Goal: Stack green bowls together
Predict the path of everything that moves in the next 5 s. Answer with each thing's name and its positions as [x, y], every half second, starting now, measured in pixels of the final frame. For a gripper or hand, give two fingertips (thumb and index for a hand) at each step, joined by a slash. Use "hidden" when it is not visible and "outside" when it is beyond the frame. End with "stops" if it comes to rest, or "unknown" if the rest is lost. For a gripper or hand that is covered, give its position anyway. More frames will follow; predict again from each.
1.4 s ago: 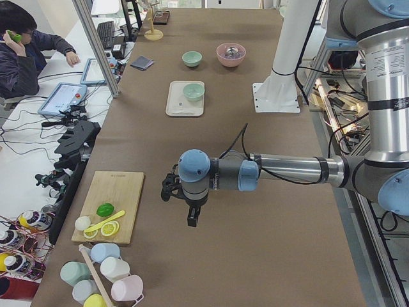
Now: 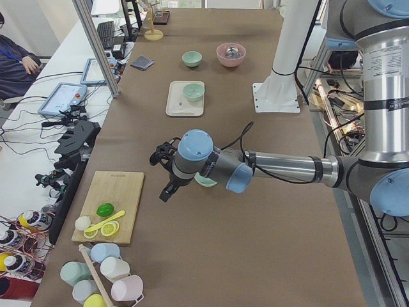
green bowl: [206, 177] [206, 177] [206, 177] [206, 177] [206, 177] [206, 177] [206, 177] [206, 177] [206, 177] [204, 173] [195, 149]
hand on the left: outside outside outside [15, 63]/[13, 68] [6, 59]/[5, 65] [6, 55]/[6, 62] [16, 54]/[18, 60] [26, 52]/[29, 58] stops
hand on the right: [28, 68]/[35, 72] [26, 66]/[32, 71] [24, 64]/[29, 70] [20, 61]/[23, 67] [12, 55]/[14, 61] [10, 54]/[12, 61] [15, 61]/[18, 68] [21, 68]/[24, 75] stops
robot's left gripper: [167, 197]/[182, 180] [174, 188]/[187, 169] [178, 172]/[187, 152] [182, 174]/[189, 157] [194, 184]/[201, 171] [199, 187]/[203, 179] [201, 186]/[203, 182] [201, 185]/[203, 182] [202, 186]/[203, 183] [202, 184]/[202, 184] [196, 167]/[197, 167]
robot's right gripper: outside [209, 0]/outside [210, 5]/outside [210, 7]/[208, 2] stops

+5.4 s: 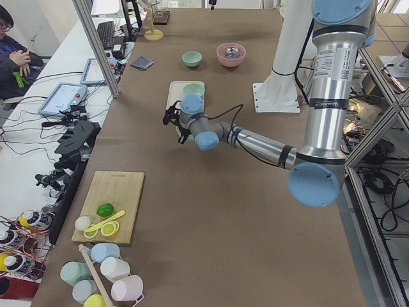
green bowl: [187, 130] [187, 106] [188, 89] [192, 87] [194, 87] [195, 88] stops
robot's left gripper: [185, 142]/[186, 141] [182, 108]/[182, 107] [190, 95]/[190, 94] [194, 93]/[194, 92] [195, 95]/[195, 94] stops

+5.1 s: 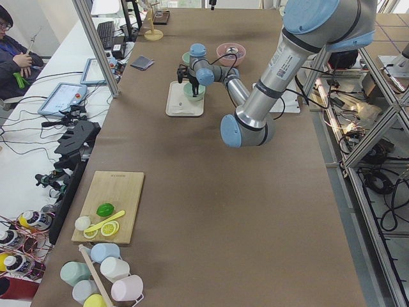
hand on the left: [28, 55]/[32, 59] [29, 55]/[32, 60] [23, 61]/[26, 66] [17, 67]/[21, 73] [17, 69]/[21, 73] [17, 70]/[21, 74] [16, 71]/[20, 75] [14, 70]/[18, 74] [11, 70]/[17, 75] [18, 79]/[22, 83] [24, 88]/[28, 91]
hand on the right: [22, 70]/[26, 77] [22, 71]/[26, 77] [18, 67]/[24, 75] [14, 63]/[21, 71] [12, 60]/[18, 68] [10, 57]/[16, 64] [11, 53]/[17, 57] [21, 43]/[26, 42] [29, 34]/[34, 28] [23, 30]/[24, 24] [18, 25]/[15, 20]
robot's left gripper: [194, 97]/[194, 96] [194, 94]/[194, 86] [187, 110]/[190, 98] [181, 158]/[186, 141] [176, 209]/[186, 189] [175, 212]/[186, 192] [175, 211]/[186, 191] [174, 210]/[186, 191] [177, 213]/[188, 193] stops
robot's right gripper: [213, 11]/[211, 6] [213, 11]/[211, 6] [211, 14]/[210, 9] [205, 23]/[204, 18] [198, 40]/[197, 34] [196, 53]/[196, 47] [196, 56]/[197, 51] [196, 57]/[196, 53] stops

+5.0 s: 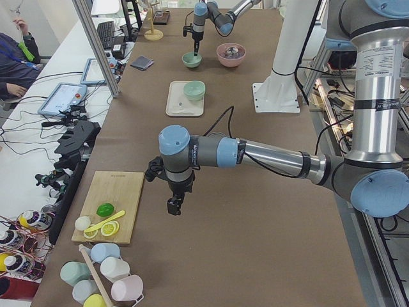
green bowl: [192, 60] [194, 61] [191, 61] [188, 62] [189, 71] [192, 81] [192, 85] stops
hand on the left: [24, 88]/[27, 91] [24, 89]/[28, 91] [24, 89]/[28, 91] [24, 89]/[28, 91] [24, 89]/[28, 91] [23, 83]/[27, 86] [19, 70]/[25, 74] [16, 63]/[23, 68] [15, 65]/[21, 69] [17, 72]/[21, 76] [21, 84]/[25, 89]
hand on the right: [18, 26]/[15, 20] [18, 23]/[14, 16] [19, 22]/[16, 14] [20, 20]/[19, 12] [21, 21]/[20, 12] [19, 29]/[18, 25] [13, 46]/[12, 49] [13, 48]/[10, 52] [20, 33]/[15, 31] [23, 24]/[19, 18] [24, 22]/[22, 14]
robot's right gripper: [195, 57]/[196, 55] [194, 56]/[194, 56] [188, 54]/[188, 54] [188, 58]/[188, 58] [193, 69]/[193, 68] [192, 77]/[192, 76] [193, 81]/[193, 81] [193, 82]/[193, 81] [193, 82]/[193, 82] [193, 83]/[193, 82] [192, 83]/[193, 77]

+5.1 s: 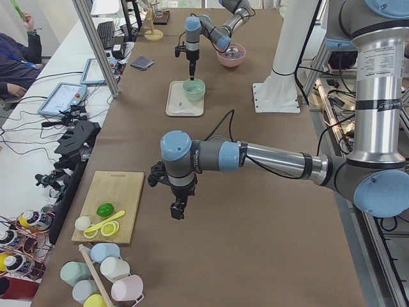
hand on the left: [22, 87]/[26, 91] [22, 87]/[26, 91] [22, 87]/[27, 91] [22, 87]/[27, 91] [22, 87]/[27, 91] [23, 87]/[27, 91] [23, 87]/[27, 91] [22, 84]/[27, 88] [17, 66]/[23, 72] [21, 64]/[26, 69] [26, 64]/[30, 69]
hand on the right: [24, 21]/[22, 13] [25, 21]/[23, 13] [25, 21]/[23, 12] [25, 21]/[24, 13] [26, 21]/[26, 14] [26, 21]/[25, 14] [25, 21]/[25, 13] [23, 25]/[23, 19] [15, 51]/[12, 55] [16, 51]/[13, 55] [17, 45]/[14, 47]
robot's left gripper: [181, 217]/[192, 196] [187, 220]/[196, 199] [188, 221]/[197, 200] [190, 223]/[199, 202] [191, 224]/[200, 202] [190, 225]/[199, 203] [195, 225]/[199, 202] [194, 222]/[197, 199] [194, 224]/[196, 200] [195, 226]/[197, 202] [196, 226]/[198, 203]
robot's right gripper: [191, 81]/[193, 75] [186, 67]/[188, 61] [185, 52]/[186, 44] [192, 36]/[193, 27] [200, 14]/[199, 7] [205, 2]/outside [206, 1]/outside [207, 1]/outside [207, 2]/outside [210, 3]/outside [211, 3]/outside

